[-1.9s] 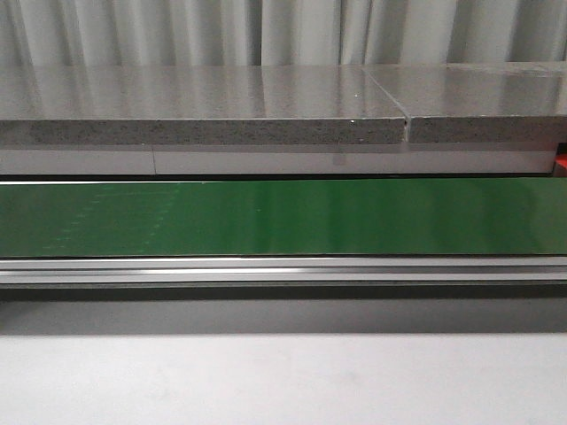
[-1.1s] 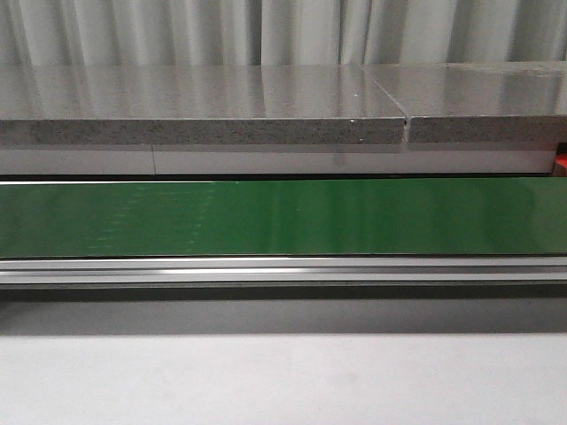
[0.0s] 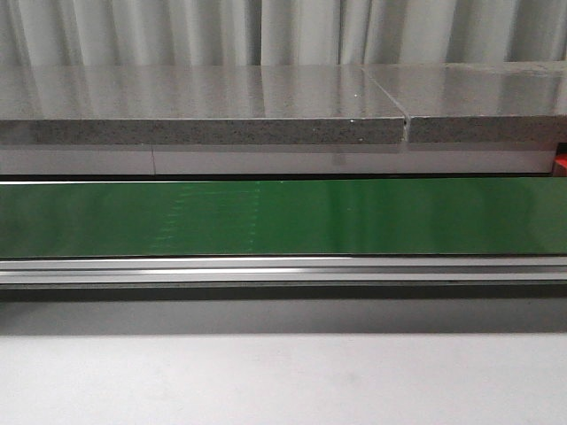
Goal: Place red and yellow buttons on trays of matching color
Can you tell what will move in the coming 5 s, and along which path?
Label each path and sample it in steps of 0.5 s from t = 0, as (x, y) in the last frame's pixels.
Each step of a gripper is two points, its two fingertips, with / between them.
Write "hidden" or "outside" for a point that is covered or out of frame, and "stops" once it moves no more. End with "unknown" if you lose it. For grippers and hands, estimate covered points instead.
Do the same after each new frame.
red push button: hidden hidden hidden hidden (2, 203) (10, 192) (26, 184) (50, 183) (75, 183) (102, 183) (128, 182)

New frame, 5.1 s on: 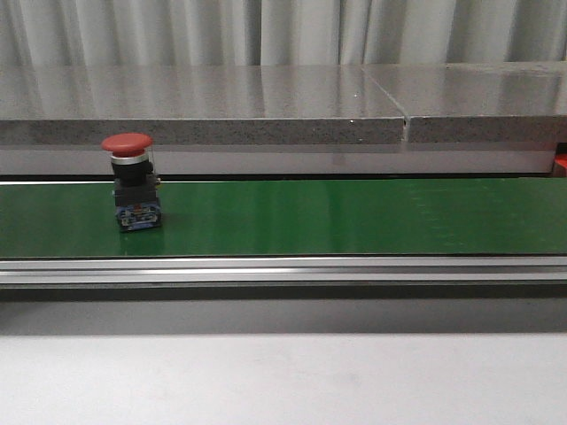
red push button: (134, 182) (160, 182) (189, 182) (215, 182) (241, 182) (269, 182) (296, 181) (324, 181) (353, 180) (378, 180) (403, 180)
yellow push button: hidden hidden hidden hidden hidden (4, 193) (14, 191) (32, 188) (59, 187) (85, 187) (110, 187)
robot's right gripper: outside outside outside outside outside outside outside outside (489, 31)/(547, 34) (435, 98)/(484, 100) (402, 143)/(448, 144)

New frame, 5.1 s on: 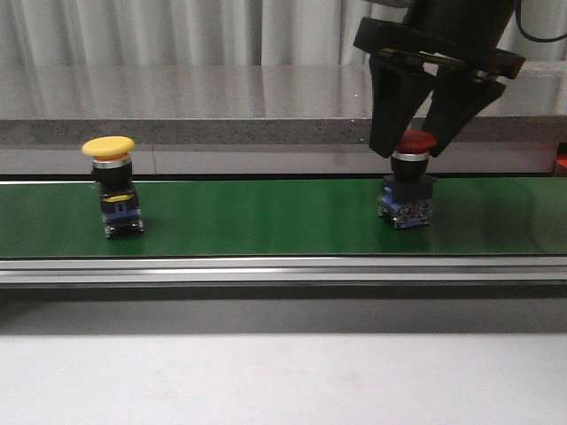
red push button: (408, 180) (434, 134) hidden hidden hidden hidden hidden hidden hidden hidden hidden
yellow push button: (115, 187) (144, 186) (171, 186) (201, 186) (230, 186) (257, 185) (285, 185) (313, 184) (340, 184) (368, 184) (395, 184)
robot's right gripper: (401, 150)/(442, 150) (415, 128)/(447, 128) outside outside outside outside outside outside outside (560, 62)/outside (460, 128)/(515, 133)

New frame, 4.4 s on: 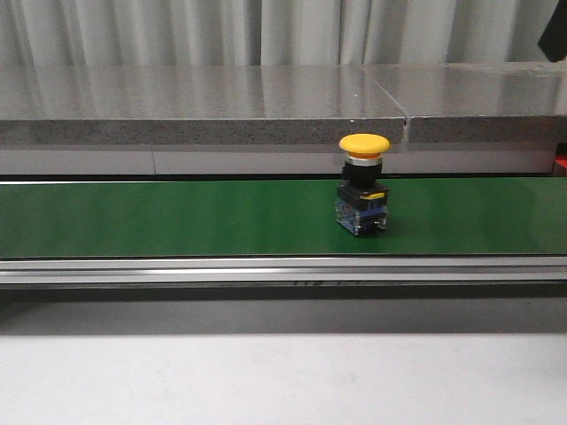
yellow push button: (362, 184) (389, 184) (416, 183) (486, 154) hidden hidden hidden hidden hidden hidden hidden
robot's right gripper: outside (484, 118)/(540, 125) (412, 156)/(458, 158) (426, 136)/(457, 137) outside outside outside outside outside outside outside

